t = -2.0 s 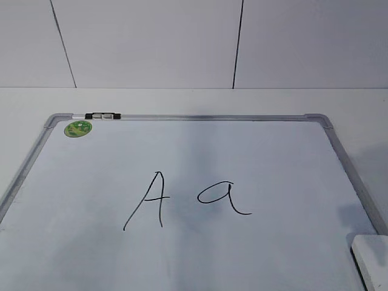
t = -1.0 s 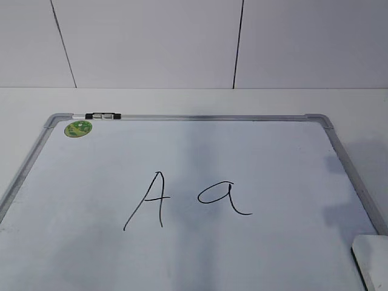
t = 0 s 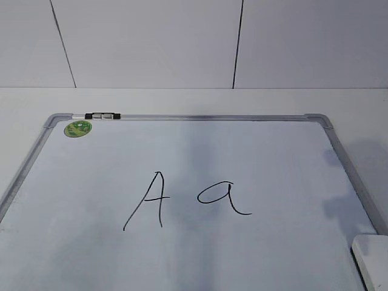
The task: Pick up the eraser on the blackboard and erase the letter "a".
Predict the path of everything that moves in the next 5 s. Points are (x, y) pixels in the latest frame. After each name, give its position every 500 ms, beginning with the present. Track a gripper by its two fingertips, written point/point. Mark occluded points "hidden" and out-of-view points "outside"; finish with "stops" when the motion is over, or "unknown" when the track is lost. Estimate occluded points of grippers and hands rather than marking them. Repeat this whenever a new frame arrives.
robot's right gripper: outside outside (380, 289)/outside (378, 290)/outside outside outside outside stops

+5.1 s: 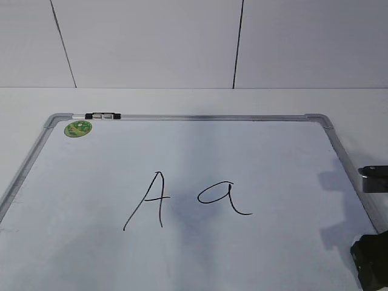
white eraser: (384, 274) (384, 274) (384, 274) (386, 276) (387, 268) (387, 248) (387, 227) (387, 220) stops
robot's left gripper: outside outside outside outside outside outside outside outside outside outside/(9, 166) (4, 168)/(18, 169)
robot's right gripper: outside outside outside outside outside (378, 254)/outside outside (387, 234)/outside (385, 233)/outside stops

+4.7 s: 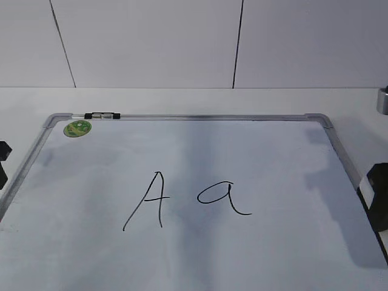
white eraser: (386, 218) (386, 218) (386, 218) (386, 218) (384, 208) (355, 192) (292, 188) (250, 191) (238, 201) (232, 198) (227, 196)
robot's left gripper: outside/(14, 168) (6, 173)/(20, 174) (11, 176)/(23, 177) (17, 179)/(25, 180) (21, 180)/(22, 180) stops
robot's right gripper: (383, 231)/outside (383, 231)/outside (383, 231)/outside (383, 231)/outside (384, 231)/outside (350, 189)/outside (261, 187)/(294, 174) (229, 188)/(257, 173) (215, 202)/(241, 187) (192, 207)/(217, 188) (213, 190)/(239, 175)

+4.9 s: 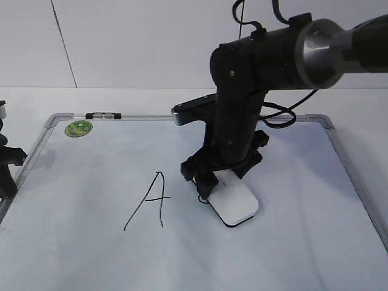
white eraser: (227, 195) (229, 200) (231, 215) (241, 222) (265, 199) (237, 223) (224, 172) (277, 171) (340, 183) (354, 187) (358, 189)
robot's right gripper: (206, 195)/(232, 179) (226, 181)/(252, 169) (201, 219)/(226, 199) (208, 229)/(234, 208) (246, 195)/(274, 182) (208, 222)/(234, 201) (194, 163)/(222, 145) (271, 159)/(302, 148) (323, 186)/(358, 180) (333, 175)/(368, 171) (339, 187)/(375, 183)

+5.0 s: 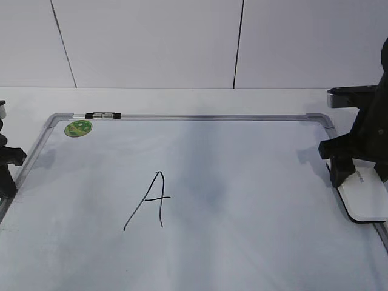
white eraser: (359, 189) (353, 190) (349, 192) stops
robot's left gripper: (21, 179)/(22, 179) (21, 179)/(22, 179) (21, 179)/(22, 179) (21, 179)/(22, 179) (21, 179)/(23, 179) (12, 155)/(36, 156) outside/(15, 110) outside outside stops
robot's right gripper: (339, 186)/(374, 182) (332, 183)/(368, 180) (329, 193)/(364, 190) (325, 191)/(365, 187) (346, 158)/outside (356, 153)/outside outside outside outside stops

